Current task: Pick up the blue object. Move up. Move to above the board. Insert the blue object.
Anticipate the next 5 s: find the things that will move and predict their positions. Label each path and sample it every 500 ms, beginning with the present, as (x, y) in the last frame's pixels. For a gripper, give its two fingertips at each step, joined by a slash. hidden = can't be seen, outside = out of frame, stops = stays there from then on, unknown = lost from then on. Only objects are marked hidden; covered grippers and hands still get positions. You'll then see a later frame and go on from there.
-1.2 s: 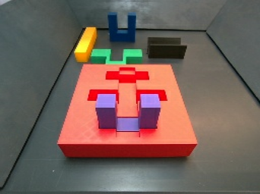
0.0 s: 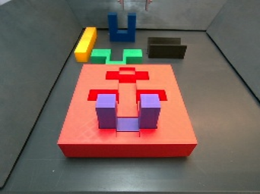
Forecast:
blue U-shaped block: (122, 28) (122, 28) (123, 28) (124, 27) (123, 28) (123, 23) (122, 15) hidden hidden hidden hidden
gripper: (146, 9)/(123, 9) (144, 18)/(122, 18) (140, 23)/(126, 23) (138, 22)/(128, 22) (137, 23)/(128, 23) (137, 24)/(127, 24) (138, 10)/(127, 10) outside outside outside outside

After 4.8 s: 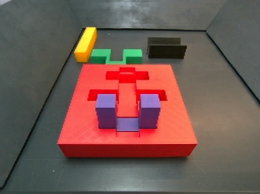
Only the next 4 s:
blue U-shaped block: hidden hidden hidden (136, 25) (135, 34) (133, 46) (131, 55) (128, 56) (128, 56)
gripper: outside outside outside (163, 10)/(143, 9) (161, 38)/(143, 37) (157, 50)/(140, 48) (156, 51)/(139, 50) (155, 51)/(138, 50) (150, 52)/(133, 52)

